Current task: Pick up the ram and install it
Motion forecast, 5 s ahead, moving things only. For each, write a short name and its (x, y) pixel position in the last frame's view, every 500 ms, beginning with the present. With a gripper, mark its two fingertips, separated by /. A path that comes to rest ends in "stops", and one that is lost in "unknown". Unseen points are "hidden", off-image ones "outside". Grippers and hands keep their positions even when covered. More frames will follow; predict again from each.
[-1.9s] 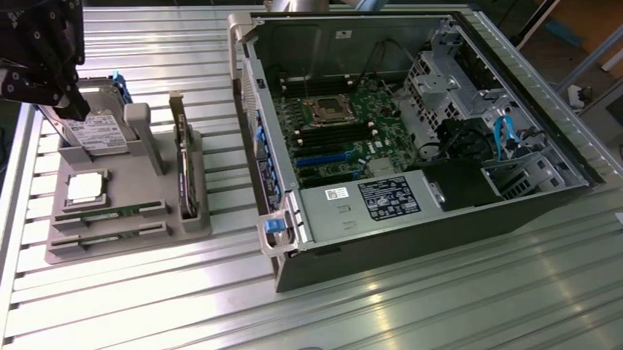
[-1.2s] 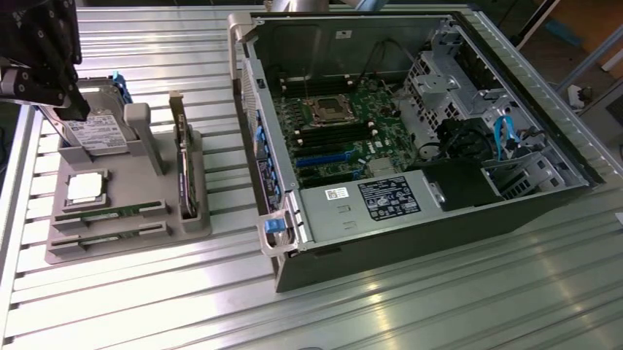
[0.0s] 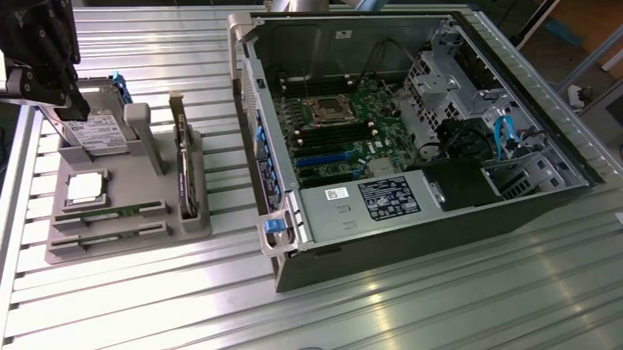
gripper: (79, 112)/(79, 113) (79, 113)/(79, 113) (78, 113)/(78, 114) (78, 114)/(78, 114) (78, 113)/(77, 116) (80, 106)/(75, 123) (82, 110)/(77, 127) (85, 117)/(81, 134) stops

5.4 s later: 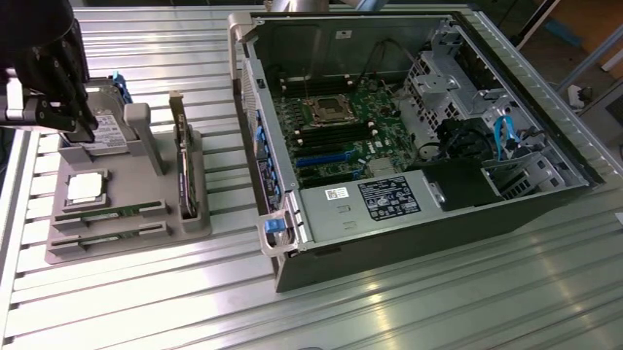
gripper: (88, 125)/(85, 135) (89, 129)/(87, 139) (90, 133)/(88, 144) (90, 138)/(88, 149) (92, 144)/(90, 154) (94, 148)/(92, 159) (96, 153)/(94, 163) (99, 157)/(97, 167) (101, 161)/(99, 171) (103, 166)/(101, 176) (105, 170)/(103, 180)

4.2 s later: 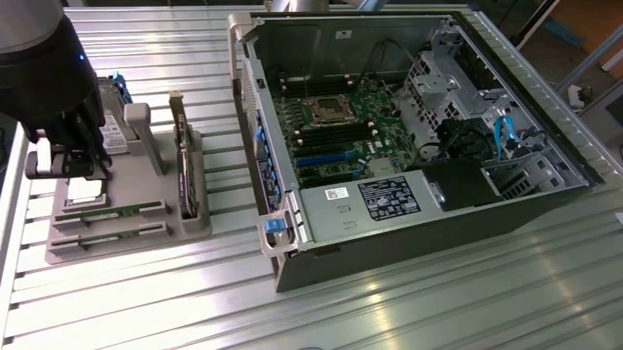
gripper: (102, 163)/(100, 173) (104, 167)/(102, 177) (106, 171)/(104, 181) (109, 176)/(107, 186) (111, 180)/(109, 189) (113, 183)/(111, 192) (115, 187)/(113, 196) (117, 191)/(115, 200) (118, 193)/(116, 203) stops

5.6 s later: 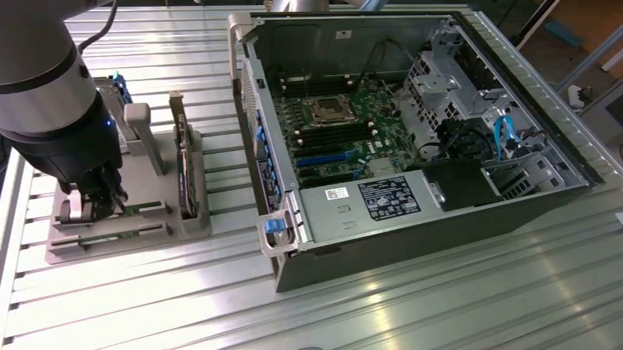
gripper: (118, 198)/(116, 208) (119, 200)/(117, 210) (119, 202)/(118, 212) (119, 202)/(118, 212) (120, 206)/(118, 216) (122, 213)/(120, 223) (124, 218)/(122, 228) (125, 221)/(124, 230) stops

